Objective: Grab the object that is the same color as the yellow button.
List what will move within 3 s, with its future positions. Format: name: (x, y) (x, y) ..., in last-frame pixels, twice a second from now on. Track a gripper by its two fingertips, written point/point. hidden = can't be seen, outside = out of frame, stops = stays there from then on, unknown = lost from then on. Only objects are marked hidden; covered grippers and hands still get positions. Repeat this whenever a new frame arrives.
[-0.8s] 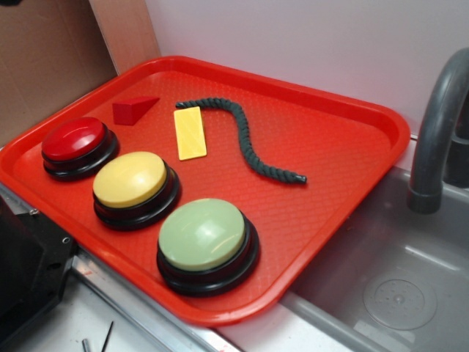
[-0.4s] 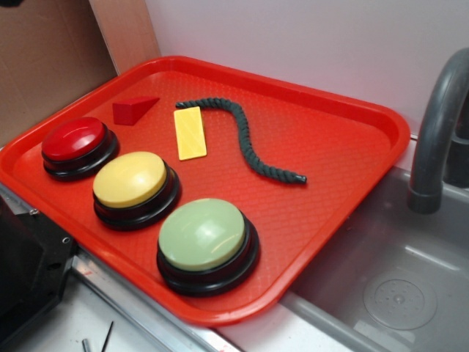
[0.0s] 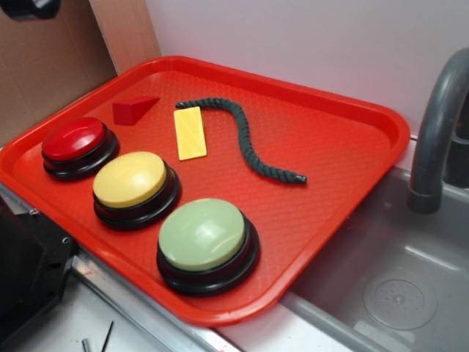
yellow wedge block: (191, 133) (191, 133) (191, 133) (191, 133) (194, 131) (192, 124) (187, 63)
robot's right gripper: outside/(44, 11) (56, 56)/(118, 39) (143, 96)/(199, 77) (167, 127)/(219, 114) (181, 137)/(224, 127) (183, 135)/(221, 127) (186, 66)/(225, 72)

